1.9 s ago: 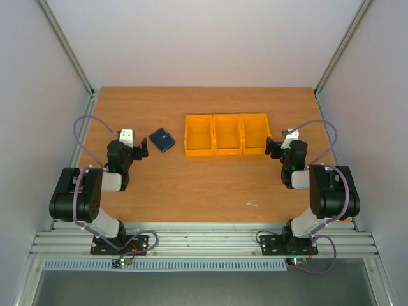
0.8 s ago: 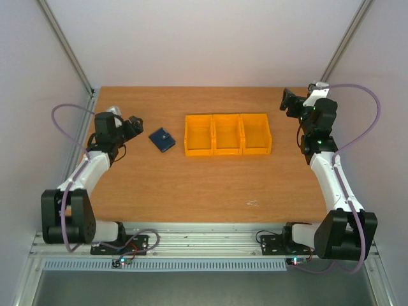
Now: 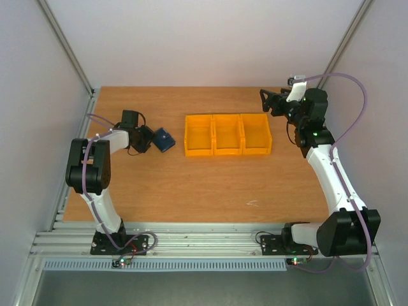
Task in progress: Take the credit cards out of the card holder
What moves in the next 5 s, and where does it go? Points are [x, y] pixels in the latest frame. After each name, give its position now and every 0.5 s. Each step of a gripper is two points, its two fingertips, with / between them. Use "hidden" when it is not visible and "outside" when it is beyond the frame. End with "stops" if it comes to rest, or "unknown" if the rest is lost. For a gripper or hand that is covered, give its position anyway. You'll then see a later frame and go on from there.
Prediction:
blue card holder: [162, 140] [165, 138] [164, 134] [165, 123] [171, 127] [175, 129] [171, 123] [167, 117] [166, 118] stops
robot's left gripper: [150, 145]/[157, 136] [156, 136]/[156, 136] [155, 130]/[156, 130] [156, 118]/[156, 119] [163, 122]/[163, 123] [163, 124]/[167, 133] [169, 127]/[169, 128] [162, 121]/[163, 122] stops
robot's right gripper: [260, 95]/[281, 87] [256, 97]/[276, 88] [236, 96]/[253, 82] [192, 121]/[195, 95] [180, 124]/[179, 120] [180, 123]/[180, 121] [180, 116]/[182, 105] [168, 116]/[172, 108] [167, 120]/[172, 112] [170, 116]/[171, 116] [171, 117]/[171, 117]

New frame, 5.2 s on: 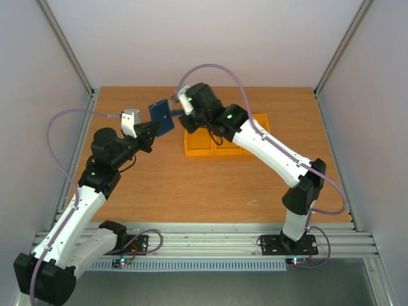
blue card holder: [162, 118] [173, 125] [173, 119] [176, 119] [179, 123] [181, 126] [182, 129] [187, 125] [190, 120] [182, 128] [174, 135]
robot's left gripper: [157, 122]/[158, 123] [167, 130]/[168, 131] [166, 124]/[167, 125] [168, 122]/[169, 123] [171, 126]/[171, 127] [173, 130]/[173, 131] [174, 131]/[174, 132] [174, 130]/[175, 133] [167, 125]/[177, 135] [163, 125]/[179, 137] [170, 130]/[174, 132]
robot's right gripper: [186, 112]/[186, 112] [204, 117]/[205, 116] [203, 131]/[207, 119] [192, 133]/[194, 117] [200, 143]/[201, 125] [200, 140]/[200, 126] [195, 149]/[193, 133] [191, 134]/[190, 132] [203, 129]/[204, 128] [189, 133]/[191, 131] [186, 143]/[188, 141]

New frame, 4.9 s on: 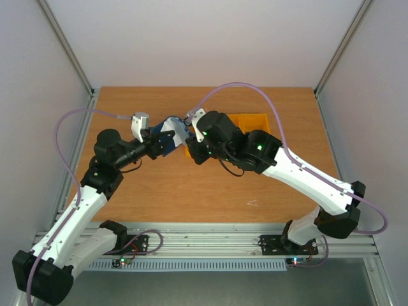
blue card holder: [174, 135] [176, 137] [178, 138] [171, 137] [168, 137] [170, 136] [171, 136] [184, 125] [188, 118] [189, 119] [191, 120]
red credit card: hidden hidden hidden hidden hidden [178, 148] [181, 147] [189, 139] [185, 133] [184, 134] [187, 137]
robot's left gripper: [168, 129]/[174, 132] [176, 135]/[176, 135] [177, 135]/[177, 135] [172, 132]/[172, 132] [167, 134]/[167, 134] [167, 133]/[167, 133] [171, 132]/[171, 132] [169, 132]/[176, 137] [177, 133]/[180, 142] [178, 138]/[178, 138] [179, 142]/[179, 142]
robot's right gripper: [187, 142]/[188, 140] [187, 147]/[192, 139] [196, 144]/[202, 132] [186, 150]/[193, 134] [171, 149]/[182, 132] [179, 141]/[186, 132] [180, 142]/[181, 140] [189, 135]/[190, 133] [185, 125]/[186, 123] [181, 127]/[182, 125] [185, 128]/[187, 123]

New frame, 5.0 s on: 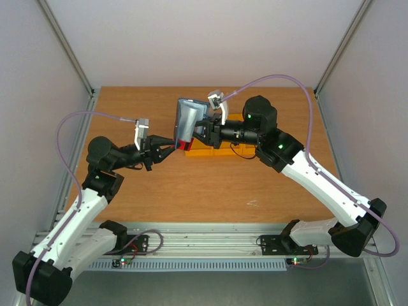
blue card holder: [191, 120] [193, 125] [191, 132] [190, 126] [191, 120] [192, 123] [185, 139] [180, 145] [182, 141] [182, 148] [181, 147]
red credit card: [187, 137] [186, 142] [187, 149] [186, 143] [189, 139] [194, 141] [193, 157] [187, 163] [192, 158] stops
robot's left gripper: [179, 142]/[179, 142] [179, 146]/[179, 146] [180, 154]/[180, 154] [179, 147]/[179, 147] [179, 143]/[179, 143] [170, 138]/[182, 148] [171, 141]/[184, 149] [174, 145]/[177, 147] [182, 141]/[182, 141] [181, 151]/[182, 151] [180, 149]/[180, 149]
robot's right gripper: [185, 128]/[187, 123] [192, 130]/[193, 127] [193, 138]/[194, 136] [188, 131]/[190, 128] [185, 127]/[186, 125] [201, 132]/[203, 130] [189, 151]/[191, 149] [185, 153]/[187, 152] [192, 145]/[194, 144] [188, 143]/[191, 142] [183, 142]/[188, 141]

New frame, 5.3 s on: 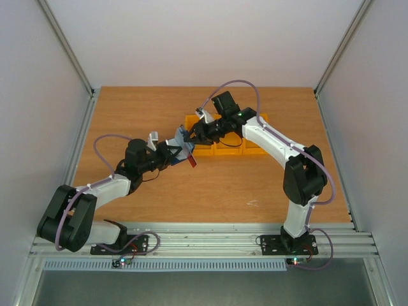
robot's left gripper: [181, 149]/[181, 149] [181, 148]/[181, 148] [181, 148]/[181, 148] [180, 150]/[183, 146] stops
robot's right gripper: [185, 142]/[189, 141] [188, 143]/[192, 142] [190, 146]/[192, 146] [194, 149]/[195, 148] stops

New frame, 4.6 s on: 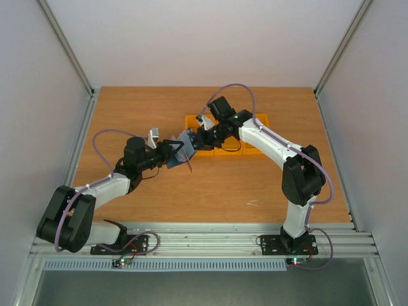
blue card holder: [180, 148] [181, 147] [179, 146] [179, 145] [180, 135] [181, 129] [182, 128] [180, 129] [174, 132] [169, 133] [169, 133]
red credit card: [189, 163] [190, 164] [184, 163] [183, 164] [182, 155] [182, 150] [183, 152] [193, 168] [207, 158] [216, 145] [222, 137]
robot's left gripper: [179, 148]/[183, 144] [179, 148]/[184, 143] [179, 149]/[184, 143] [178, 150]/[178, 150] [177, 141]/[177, 141] [179, 131]/[179, 131] [179, 131]/[179, 131] [177, 130]/[177, 130] [170, 135]/[170, 135] [166, 135]/[166, 135] [166, 135]/[166, 135]
robot's right gripper: [190, 149]/[191, 149] [191, 149]/[191, 149] [190, 146]/[191, 146] [191, 147]/[191, 147] [198, 156]/[206, 152] [188, 152]/[190, 150] [188, 153]/[188, 153] [199, 168]/[199, 168] [227, 138]/[227, 138] [226, 132]/[226, 132] [226, 131]/[232, 130]

